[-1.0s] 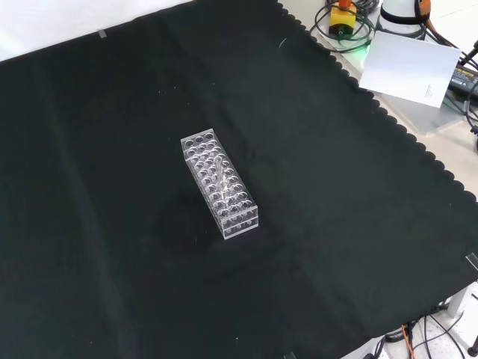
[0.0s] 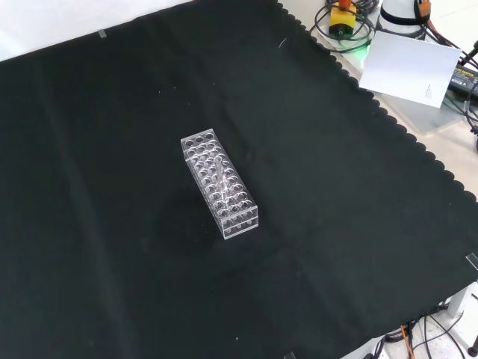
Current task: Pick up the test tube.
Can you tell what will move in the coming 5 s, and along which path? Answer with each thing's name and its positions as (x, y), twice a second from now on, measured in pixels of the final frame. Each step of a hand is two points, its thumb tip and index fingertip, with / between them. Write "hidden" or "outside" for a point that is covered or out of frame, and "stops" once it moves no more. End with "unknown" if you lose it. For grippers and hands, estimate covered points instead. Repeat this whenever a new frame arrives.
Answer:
white five-fingered robot hand: outside outside (247, 4)/(193, 0) (232, 34)/(177, 38) (225, 58)/(173, 68) (218, 82)/(169, 98) (219, 104)/(172, 125) (224, 121)/(180, 145) (229, 132)/(189, 155) (232, 140)/(198, 159) (239, 155)/(207, 174)

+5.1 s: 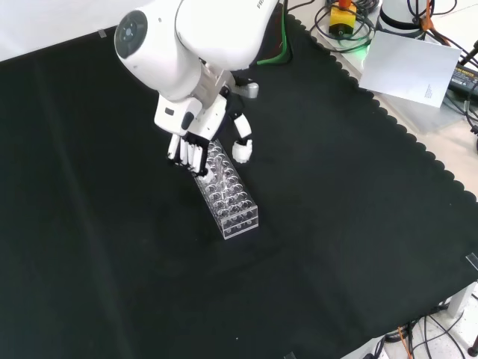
clear test tube: (222, 179) (222, 179) (222, 179) (222, 179) (223, 179) (222, 179) (223, 178) (223, 172) (222, 163) (217, 152) (215, 143)
white five-fingered robot hand: (240, 159)/(209, 178) (237, 161)/(211, 179) (235, 160)/(211, 174) (234, 162)/(214, 172) (231, 164)/(215, 171) (228, 163)/(215, 170) (227, 161)/(216, 168) (228, 154)/(218, 161) (229, 145)/(218, 152) (226, 132)/(216, 139) (224, 121)/(213, 128)

